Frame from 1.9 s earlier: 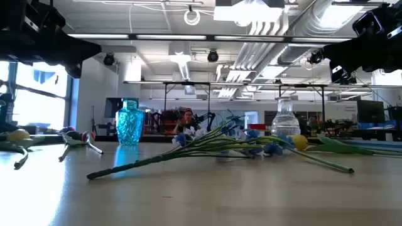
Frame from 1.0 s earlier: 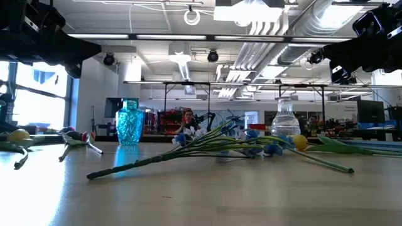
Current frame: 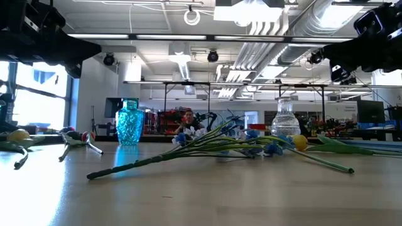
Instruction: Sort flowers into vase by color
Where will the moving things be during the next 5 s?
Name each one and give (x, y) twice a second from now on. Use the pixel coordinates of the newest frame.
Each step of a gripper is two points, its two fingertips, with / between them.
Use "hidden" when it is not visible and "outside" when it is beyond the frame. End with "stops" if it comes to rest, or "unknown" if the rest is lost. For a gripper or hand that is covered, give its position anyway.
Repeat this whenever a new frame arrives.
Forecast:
yellow tulip with green leaves: (344, 147) (344, 147) (344, 147) (344, 147) (344, 147) (344, 147) (344, 146) (318, 116) (275, 65) (235, 25) (208, 24)
robot's left gripper: (101, 50)/(101, 50) (101, 50)/(101, 50) (101, 49)/(101, 49) (101, 49)/(101, 49) (101, 48)/(101, 48) (101, 48)/(101, 48) (104, 51)/(104, 51) (104, 52)/(104, 52) (103, 30)/(103, 30) (137, 30)/(137, 30) (190, 19)/(186, 14)
robot's right gripper: (322, 53)/(321, 54) (313, 41)/(312, 42) (315, 23)/(314, 24) (299, 58)/(299, 59) (314, 97)/(315, 99) (332, 131)/(342, 133) (344, 151)/(351, 149) (336, 147)/(337, 147) (253, 38)/(253, 38) outside outside

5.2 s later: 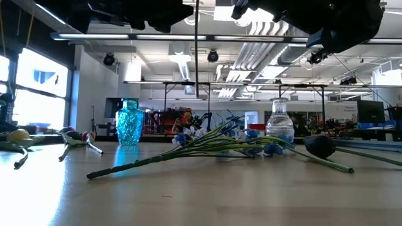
yellow tulip with green leaves: (197, 24) (196, 26) (193, 30) (189, 41) (195, 43) (197, 43) (178, 37) (153, 30) (140, 17) (138, 46) (149, 77)
robot's left gripper: (195, 12)/(185, 5) (209, 8)/(199, 3) (201, 6)/(199, 5) (192, 30)/(192, 30) (200, 42)/(200, 42) (201, 46)/(201, 46) (170, 47)/(170, 47) (146, 36)/(146, 36) (140, 30)/(140, 30) (135, 52)/(135, 52) (133, 60)/(135, 59)

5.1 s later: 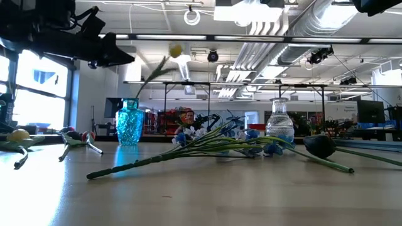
black rose with long stem: (361, 154) (361, 154) (361, 154) (361, 154) (361, 154) (361, 154) (347, 141) (298, 76) (269, 26) (268, 29) (267, 33)
robot's left gripper: (132, 62)/(135, 61) (133, 49)/(136, 47) (136, 41)/(136, 39) (139, 62)/(137, 61) (141, 70)/(140, 70) (142, 68)/(141, 67) (144, 63)/(143, 63) stops
robot's right gripper: outside outside (221, 37)/(223, 52) (275, 66)/(285, 80) (332, 129)/(350, 136) (330, 158)/(338, 159) (316, 148)/(316, 148) (261, 33)/(261, 33) outside outside (253, 14)/(253, 14)

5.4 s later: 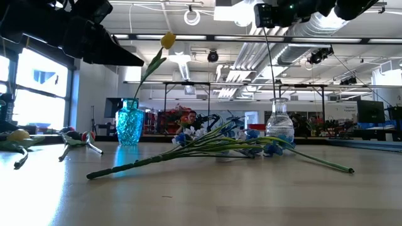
black rose with long stem: (266, 36) (273, 50) (280, 65) (284, 71) (284, 72) (285, 73) (288, 75) (292, 77) stops
robot's left gripper: (144, 63)/(143, 63) (144, 63)/(143, 63) (144, 63)/(143, 63) (146, 61)/(145, 61) (146, 60)/(146, 60) (147, 59)/(146, 58) (147, 59)/(146, 59) (147, 60)/(146, 59) (147, 60)/(146, 59) (134, 80)/(135, 80) (118, 83)/(121, 82)
robot's right gripper: (259, 23)/(265, 22) (264, 33)/(275, 30) (271, 44)/(281, 45) (278, 58)/(290, 63) (279, 63)/(289, 69) (269, 48)/(278, 55) (262, 27)/(272, 38) outside outside/(284, 13) (272, 123)/(275, 125) (205, 81)/(204, 81)

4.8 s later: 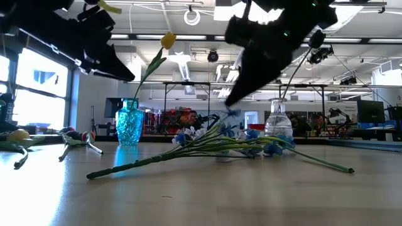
black rose with long stem: (82, 141) (82, 141) (82, 141) (82, 141) (82, 141) (82, 141) (82, 141) (82, 141) (83, 142) (83, 142) (59, 146)
robot's left gripper: (132, 79)/(134, 78) (88, 101)/(92, 98) (66, 111)/(71, 108) (85, 115)/(91, 114) (94, 117)/(101, 115) (78, 122)/(92, 121) (86, 127)/(99, 127) (76, 135)/(89, 138) (78, 140)/(90, 143) (80, 139)/(93, 141) (90, 144)/(93, 144)
robot's right gripper: (226, 103)/(226, 103) (198, 72)/(199, 74) (278, 91)/(275, 89) (306, 113)/(305, 109) (288, 102)/(287, 97) (278, 101)/(279, 96) (277, 100)/(277, 95) stops

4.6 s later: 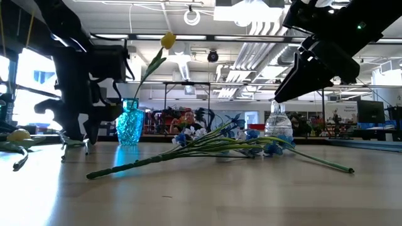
yellow tulip with green leaves: (147, 80) (147, 80) (158, 76) (163, 77) stops
red tulip with green leaves: (74, 144) (68, 144) (77, 128) (78, 111) (75, 125) (79, 144) stops
blue glass vase: (129, 122) (129, 122) (146, 123) (149, 123) stops
black rose with long stem: (84, 143) (53, 146) (64, 132) (68, 118) (62, 132) (59, 146) stops
robot's left gripper: (80, 141)/(92, 142) (91, 144)/(92, 144) (107, 114)/(107, 114) (109, 85)/(109, 85) (101, 101)/(102, 101) (89, 122)/(100, 121) (107, 133)/(117, 132) (113, 139)/(122, 137) (95, 138)/(105, 139) (94, 140)/(104, 141) (97, 143)/(103, 143)

